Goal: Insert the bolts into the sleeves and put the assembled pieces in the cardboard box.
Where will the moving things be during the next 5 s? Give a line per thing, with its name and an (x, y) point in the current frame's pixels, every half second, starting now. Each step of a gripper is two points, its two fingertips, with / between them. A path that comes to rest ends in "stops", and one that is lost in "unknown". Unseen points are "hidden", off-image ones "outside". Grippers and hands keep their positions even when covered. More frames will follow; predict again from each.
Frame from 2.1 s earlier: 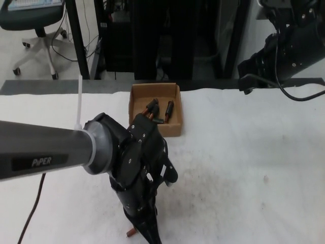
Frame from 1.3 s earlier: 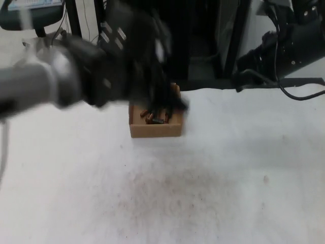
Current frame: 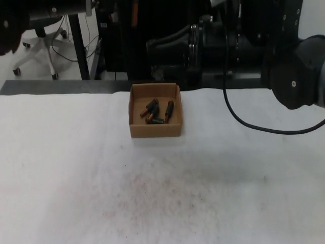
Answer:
rusty bolt: (135, 10) (134, 4) (133, 1) hidden (134, 1) (134, 2) (135, 4) (135, 15) (138, 30) (150, 35) (162, 40)
black sleeve: (151, 52) (149, 36) (144, 30) (138, 34) (137, 28) (137, 27) (137, 27) (136, 35) (138, 34) (150, 36) (162, 38)
left gripper: outside outside outside outside outside outside outside (136, 7)/(134, 3) (135, 18)/(133, 14) (127, 12)/(123, 9) (119, 6)/(112, 4)
right gripper: (150, 57)/(148, 47) (147, 42)/(145, 32) (141, 37)/(140, 26) (135, 40)/(135, 30) (133, 35)/(133, 25) (133, 35)/(133, 24) (133, 35)/(133, 24) (132, 41)/(132, 31) (136, 40)/(136, 30) (147, 41)/(148, 32) (158, 42)/(159, 34)

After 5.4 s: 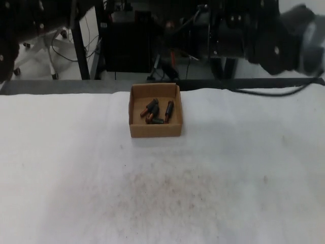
rusty bolt: (172, 44) (166, 85) (163, 99) (163, 106) (167, 109) stops
black sleeve: (171, 40) (165, 81) (162, 96) (162, 104) (167, 107) stops
assembled bolt and sleeve: (149, 108) (149, 108) (149, 108) (147, 108) (137, 107) stops
left gripper: (112, 2)/(104, 0) (111, 16)/(107, 6) (111, 18)/(108, 7) (111, 18)/(108, 7) (104, 27)/(98, 14) (67, 71)/(51, 51) (62, 155)/(43, 134) (74, 223)/(55, 192) (72, 215)/(52, 172) (71, 220)/(53, 174) (73, 236)/(57, 195)
right gripper: (167, 42)/(169, 35) (162, 80)/(167, 77) (159, 87)/(168, 86) (158, 82)/(170, 84) (169, 66)/(180, 69) (222, 72)/(224, 63) (286, 192)/(286, 169) (282, 238)/(284, 228) (286, 228)/(296, 202) (287, 223)/(302, 186) (286, 224)/(301, 186)

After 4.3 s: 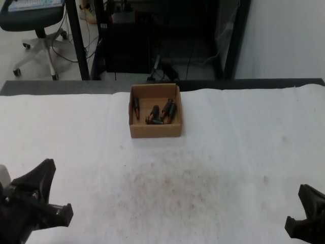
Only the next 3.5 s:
left gripper: (71, 210)/(51, 161) (73, 235)/(57, 194) (73, 237)/(57, 197) (62, 228)/(45, 173) (54, 230)/(36, 160) (50, 232)/(31, 154) (52, 236)/(34, 161) (56, 243)/(39, 172)
right gripper: (288, 222)/(303, 187) (286, 224)/(301, 186) (286, 224)/(301, 186) (311, 212)/(321, 199) outside outside outside (318, 223)/(324, 214)

